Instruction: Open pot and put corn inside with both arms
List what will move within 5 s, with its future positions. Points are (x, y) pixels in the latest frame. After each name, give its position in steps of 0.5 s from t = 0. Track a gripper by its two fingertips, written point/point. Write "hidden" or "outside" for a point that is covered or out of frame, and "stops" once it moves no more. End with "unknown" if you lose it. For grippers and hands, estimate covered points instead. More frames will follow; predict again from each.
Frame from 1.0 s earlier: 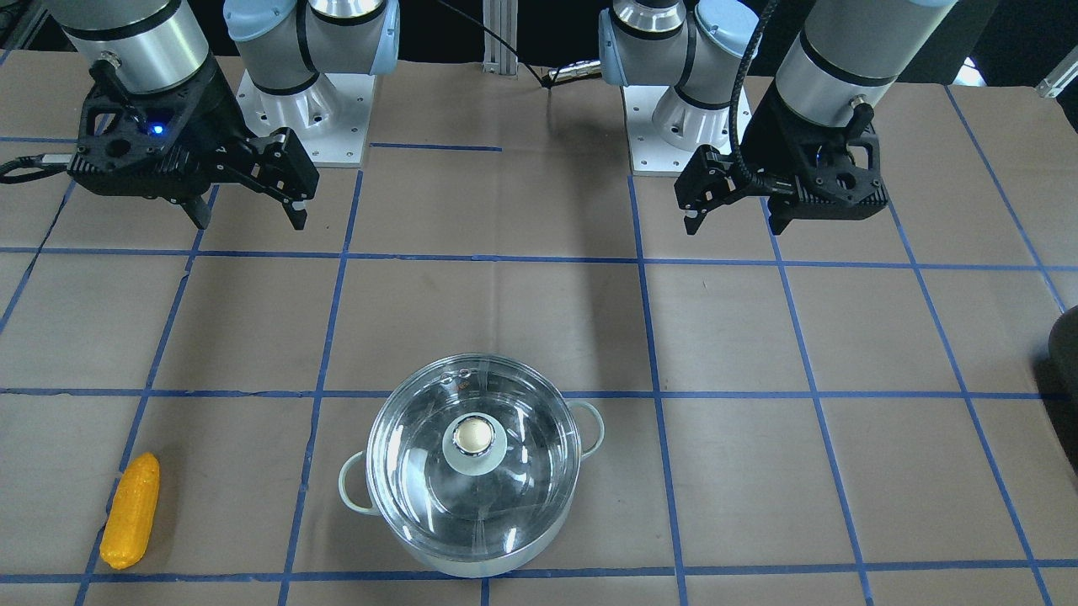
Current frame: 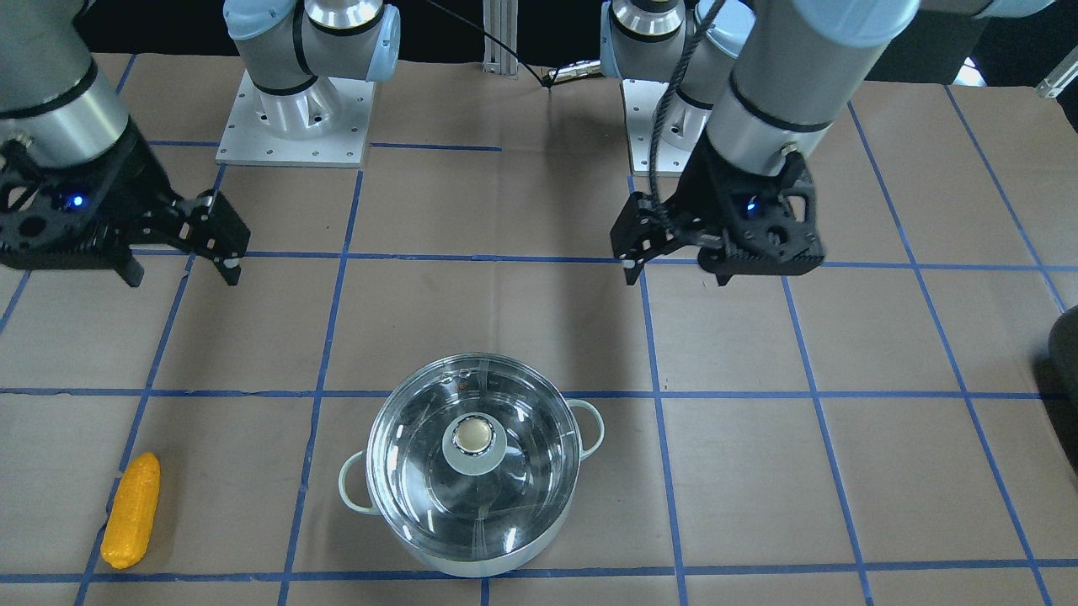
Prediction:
yellow corn cob: (131, 510) (131, 510) (121, 491) (109, 467) (116, 448) (256, 461) (396, 474) (475, 482) stops
glass pot lid with knob: (473, 453) (473, 453) (473, 450) (472, 446) (486, 444) (596, 455) (707, 467) (767, 475) (763, 480) (760, 485) (758, 488)
robot's left gripper: (709, 282)/(627, 281) (560, 412)/(478, 415) (517, 442)/(438, 448) (500, 439)/(433, 443) (510, 422)/(465, 424) (720, 425)/(676, 424) (797, 453)/(761, 451) (792, 470)/(759, 468) (798, 441)/(729, 437) (735, 285)/(654, 277) (733, 227)/(650, 216)
robot's right gripper: (232, 284)/(143, 285) (158, 426)/(82, 430) (170, 502)/(110, 506) (156, 507)/(128, 509) (132, 442)/(101, 444) (274, 421)/(240, 424) (453, 461)/(423, 460) (497, 472)/(468, 471) (494, 450)/(420, 447) (373, 322)/(288, 320) (343, 233)/(258, 232)

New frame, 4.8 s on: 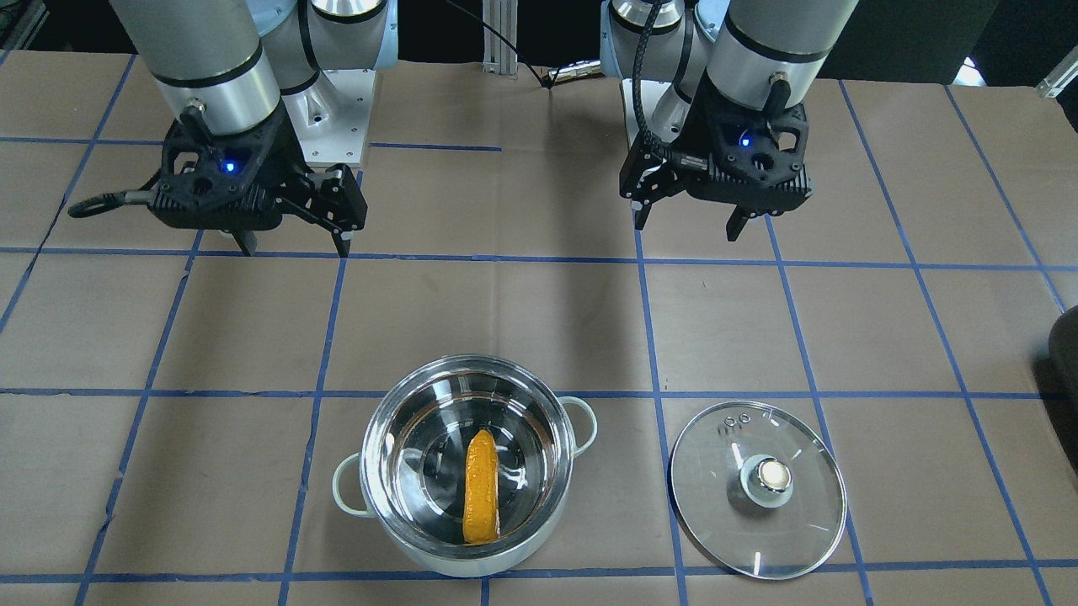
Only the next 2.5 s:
robot's left gripper: (725, 238)/(643, 227) (742, 218)/(661, 209) (749, 212)/(669, 204) stops
robot's right gripper: (345, 256)/(260, 255) (342, 225)/(256, 225) (336, 216)/(249, 214) stops

